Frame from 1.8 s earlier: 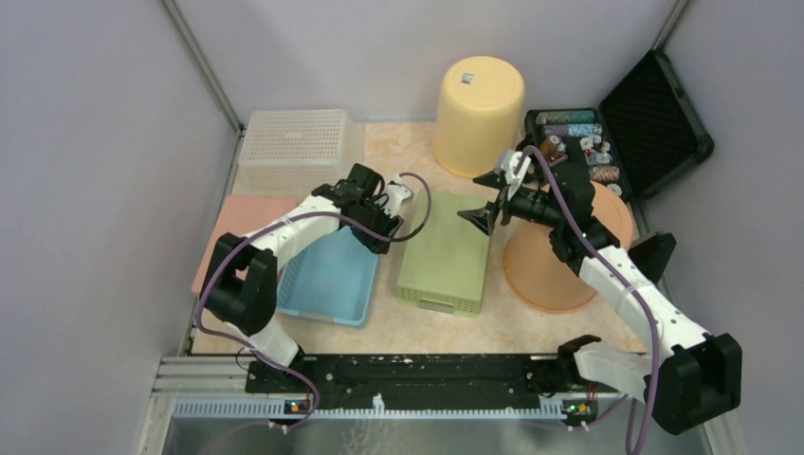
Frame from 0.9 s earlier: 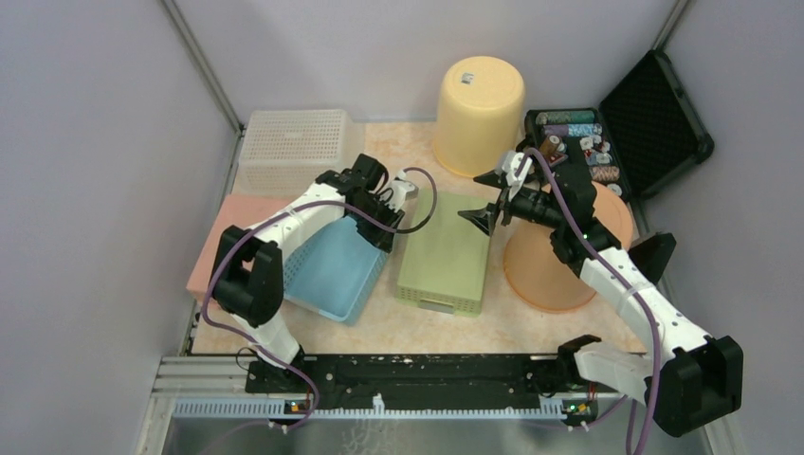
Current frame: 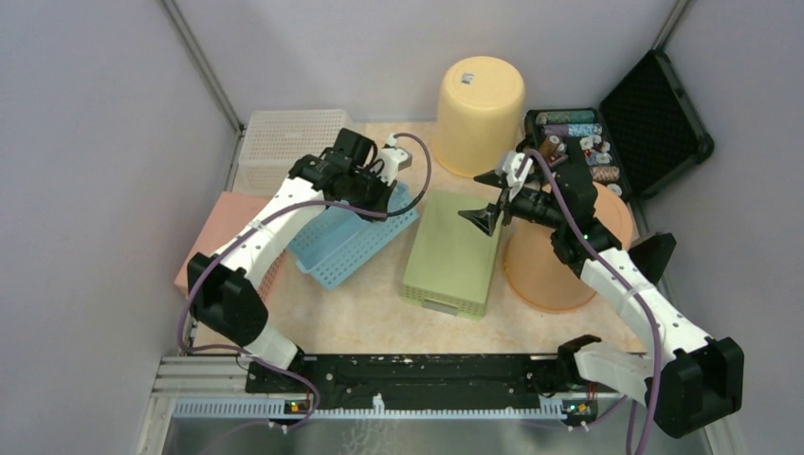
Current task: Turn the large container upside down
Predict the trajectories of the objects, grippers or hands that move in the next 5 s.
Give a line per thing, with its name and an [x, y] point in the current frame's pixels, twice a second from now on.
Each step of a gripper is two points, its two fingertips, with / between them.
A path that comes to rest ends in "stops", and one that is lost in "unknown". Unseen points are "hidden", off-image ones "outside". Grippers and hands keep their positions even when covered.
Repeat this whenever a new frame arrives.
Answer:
blue perforated basket: [350, 230] [339, 195] [295, 166] [284, 176] [283, 180] [283, 184] stops
green basket: [452, 254] [452, 254] [452, 254] [452, 254] [447, 251] [423, 239] [420, 238] [420, 237] [415, 235] [403, 231] [394, 229]
robot's left gripper: [385, 217]/[386, 218] [374, 174]/[375, 175] [328, 156]/[329, 156] [310, 162]/[310, 162] [307, 162]/[308, 162] stops
robot's right gripper: [459, 210]/[474, 178] [462, 227]/[475, 195] [467, 273]/[470, 239] [493, 289]/[490, 256] [492, 267]/[490, 235] [475, 238]/[476, 207] [474, 231]/[481, 199] [480, 225]/[492, 195] [476, 214]/[489, 187] [449, 191]/[463, 165] [437, 189]/[451, 162]

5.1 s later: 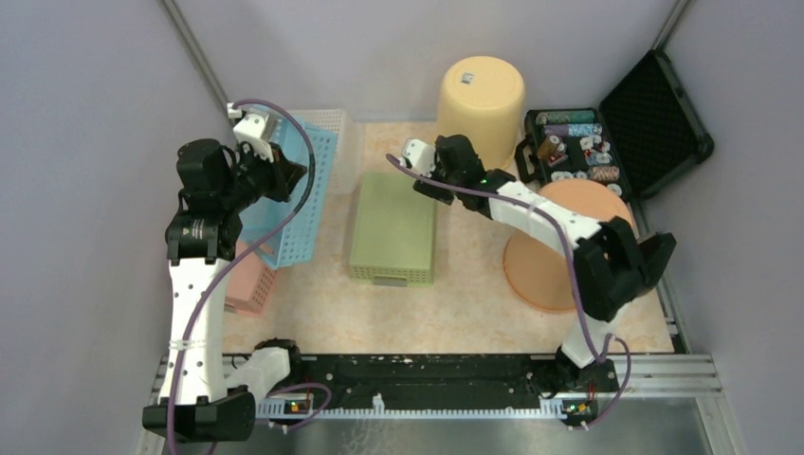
blue perforated basket: [284, 189] [282, 190] [280, 191] [279, 191] [279, 191] [279, 191] [279, 191] [279, 191] [305, 194] [349, 211] [378, 231]
green basket: [394, 229] [394, 228] [393, 227] [395, 215] [396, 196] [395, 178] [396, 167] stops
robot's left gripper: [304, 166]/[304, 167] [298, 165]/[298, 166] [293, 167]/[294, 167] [293, 167]/[294, 167] [293, 168]/[293, 168] [292, 168]/[293, 168] [292, 167]/[293, 167] [293, 167]/[293, 167] [308, 172]/[309, 172] [363, 194]/[363, 194] [386, 224]/[386, 225]
robot's right gripper: [440, 186]/[454, 157] [414, 271]/[411, 235] [410, 277]/[408, 244] [411, 258]/[413, 226] [410, 237]/[414, 206] [412, 216]/[418, 187] [409, 204]/[416, 175] [407, 201]/[416, 171] [407, 207]/[416, 168] [433, 219]/[440, 174] [456, 213]/[456, 167]

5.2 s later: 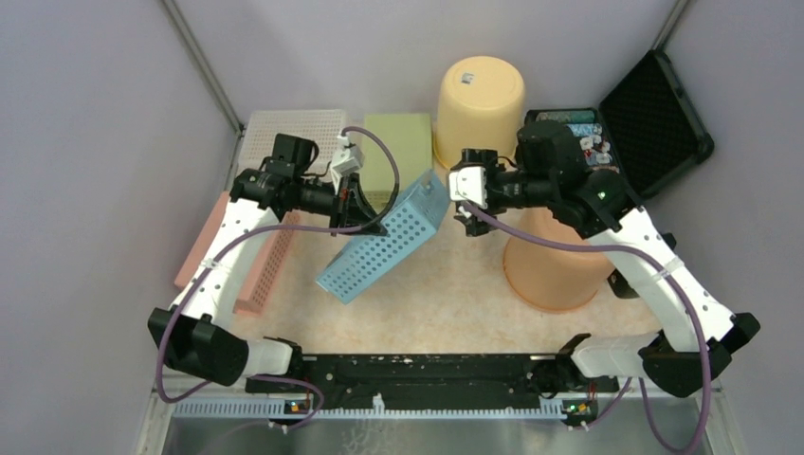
blue perforated basket: [382, 236] [386, 251] [384, 253] [384, 253] [387, 253] [388, 253] [388, 258] [393, 253] [399, 242] stops
robot's left gripper: [388, 230]/[388, 231] [391, 245]/[391, 246] [390, 248]/[390, 249] [390, 248]/[390, 249] [391, 249]/[391, 249] [391, 248]/[391, 248] [392, 246]/[390, 252] [378, 206]/[386, 240] [291, 182]/[322, 193] [261, 205]/[291, 214] [249, 232]/[274, 241]
robot's right gripper: [454, 215]/[451, 170] [444, 220]/[436, 183] [436, 218]/[429, 189] [439, 211]/[432, 184] [441, 201]/[434, 174] [436, 212]/[428, 191] [432, 221]/[430, 215] [444, 228]/[443, 221] [448, 229]/[449, 224] stops

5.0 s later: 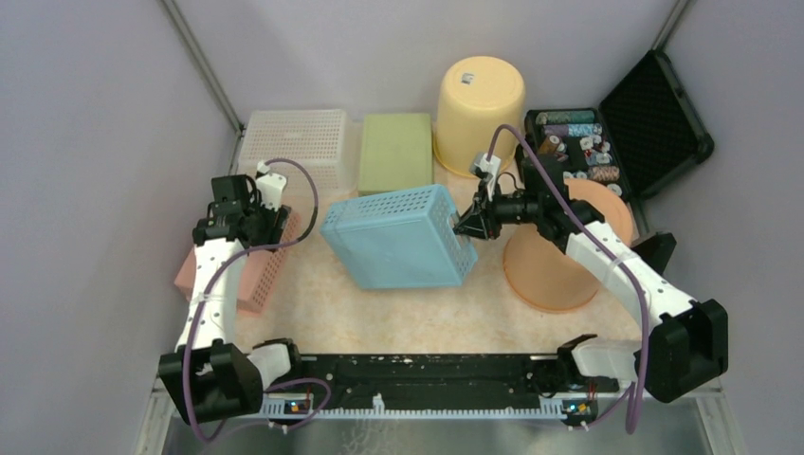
pink basket: [235, 251] [236, 251] [249, 251] [259, 249] stops
robot's left gripper: [251, 231]/[276, 239] [247, 254]/[267, 258] [267, 255]/[283, 257] [283, 250]/[297, 250] [284, 236]/[300, 237] [271, 211]/[298, 217] [279, 203]/[304, 214] [288, 205]/[312, 220] stops

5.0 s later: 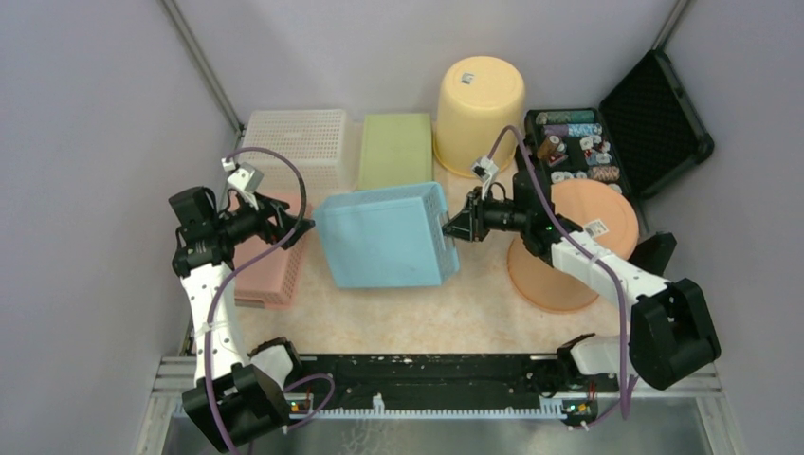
blue perforated basket: [387, 235] [379, 244] [376, 246] [373, 246] [371, 250] [369, 256] [368, 260] [369, 260] [368, 258] [364, 254] [364, 252]
robot's left gripper: [291, 205]/[314, 220] [292, 205]/[315, 220] [292, 207]/[316, 222] [295, 214]/[317, 225] [296, 215]/[317, 226] [296, 214]/[317, 225] [295, 215]/[317, 226] [295, 219]/[317, 230] [301, 227]/[320, 238] [307, 232]/[323, 243] [308, 234]/[324, 244]
robot's right gripper: [440, 230]/[443, 228] [432, 251]/[435, 249] [432, 250]/[435, 249] [426, 260]/[428, 258] [422, 267]/[425, 266] [421, 271]/[423, 270] [422, 274]/[424, 273] [424, 273]/[426, 272] [424, 272]/[426, 271] [421, 265]/[423, 264] [423, 262]/[428, 259]

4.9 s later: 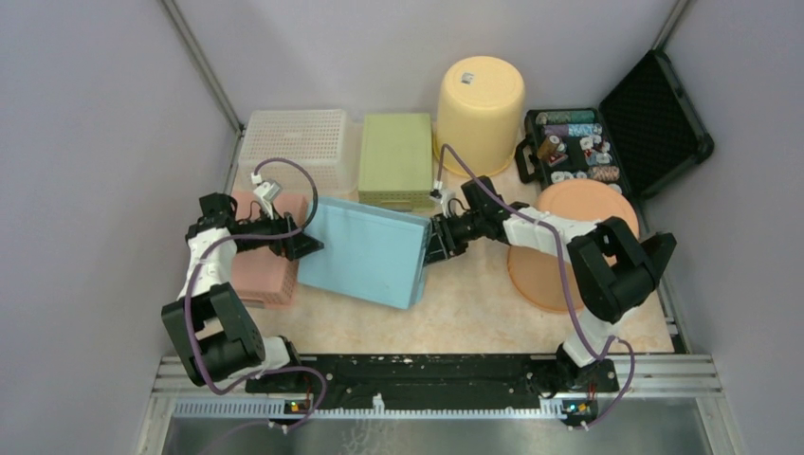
orange bucket: [573, 245] [573, 245] [573, 245] [573, 245] [573, 245] [573, 245] [573, 245] [573, 245] [573, 245] [573, 245] [554, 237]
robot's left gripper: [308, 234]/[324, 244] [308, 233]/[324, 244] [312, 235]/[326, 246] [316, 236]/[330, 248] [318, 239]/[332, 249] [317, 237]/[332, 245] [316, 233]/[331, 242] [308, 215]/[326, 231] stops
robot's right gripper: [422, 262]/[427, 260] [421, 255]/[427, 253] [425, 254]/[432, 252] [428, 250]/[436, 248] [432, 248]/[440, 245] [432, 247]/[440, 245] [431, 238]/[439, 234] [437, 204]/[449, 192] [507, 189]/[534, 164] [540, 248]/[564, 220] [524, 232]/[537, 215]

